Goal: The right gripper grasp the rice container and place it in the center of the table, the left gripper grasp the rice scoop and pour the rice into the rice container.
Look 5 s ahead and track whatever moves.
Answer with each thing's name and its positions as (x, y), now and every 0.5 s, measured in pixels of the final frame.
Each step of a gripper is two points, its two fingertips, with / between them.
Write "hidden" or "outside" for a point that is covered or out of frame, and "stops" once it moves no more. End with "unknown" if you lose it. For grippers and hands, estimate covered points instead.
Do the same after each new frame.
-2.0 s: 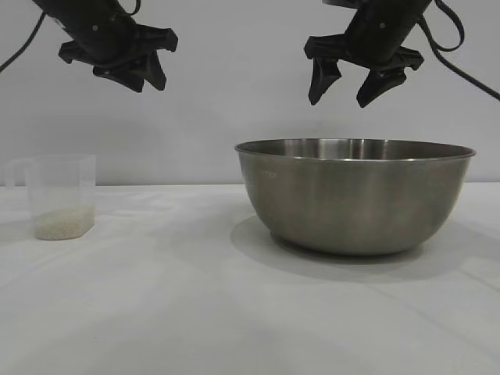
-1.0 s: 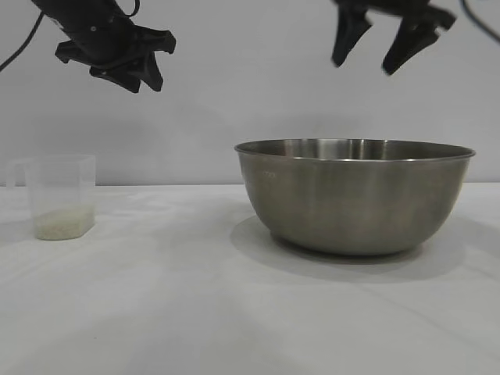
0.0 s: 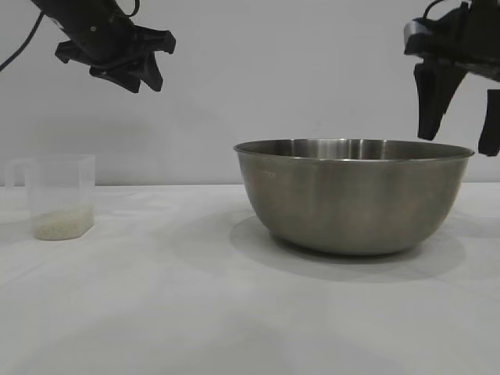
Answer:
stainless steel bowl: (354, 195) (354, 195) (347, 195) (324, 195) (299, 195) (295, 195) stops
robot's right gripper: (431, 146)/(474, 158) (420, 188)/(447, 195) (422, 191)/(422, 191) (373, 189)/(373, 189) (354, 182)/(373, 189) (376, 64)/(397, 70) (482, 66)/outside outside stops

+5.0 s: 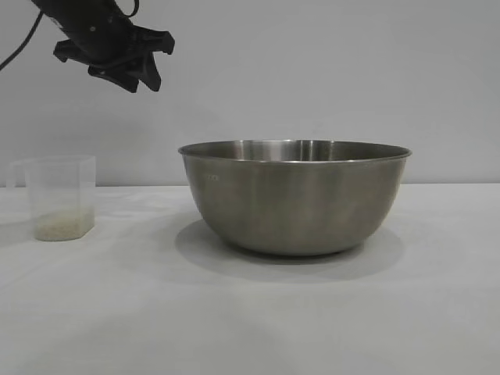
robot's left gripper: (144, 92)/(157, 91) (132, 47)/(145, 47) (17, 26)/(33, 26) (28, 3)/outside (24, 6)/outside (14, 10)/outside outside/(15, 15) outside/(12, 52) outside/(9, 125) outside outside

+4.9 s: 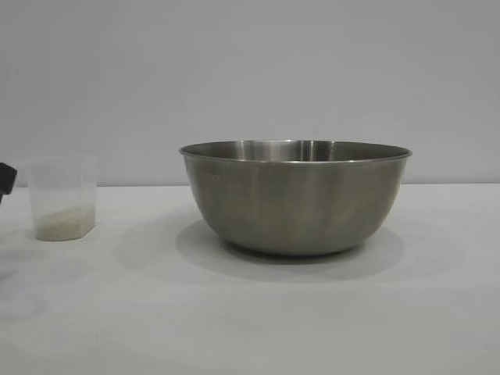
clear plastic measuring cup: (59, 196) (59, 196) (70, 196) (119, 123) (176, 41) (241, 79) (244, 112) (263, 101) (281, 80) (203, 74) (106, 113)
robot's left gripper: outside outside/(19, 203) (32, 183)/(40, 183) (88, 144)/(88, 144) (172, 3)/(172, 3) (260, 38)/(260, 38) (271, 73)/(271, 73) (294, 59)/(294, 59) (318, 26)/(318, 26) (232, 18)/(232, 18) (83, 96)/(83, 96)

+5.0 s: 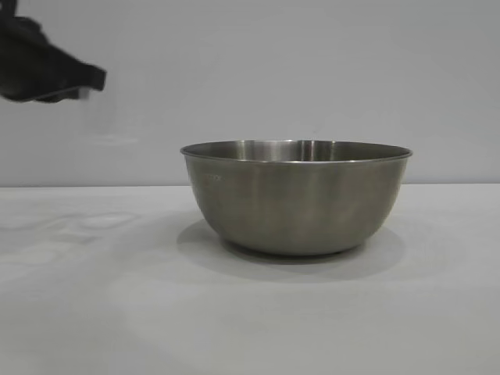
clear plastic measuring cup: (109, 108) (80, 176) (70, 201) stops
robot's left gripper: (89, 94)/(89, 94) (47, 167)/(47, 167) (35, 190)/(39, 191) outside/(8, 167) outside outside stops

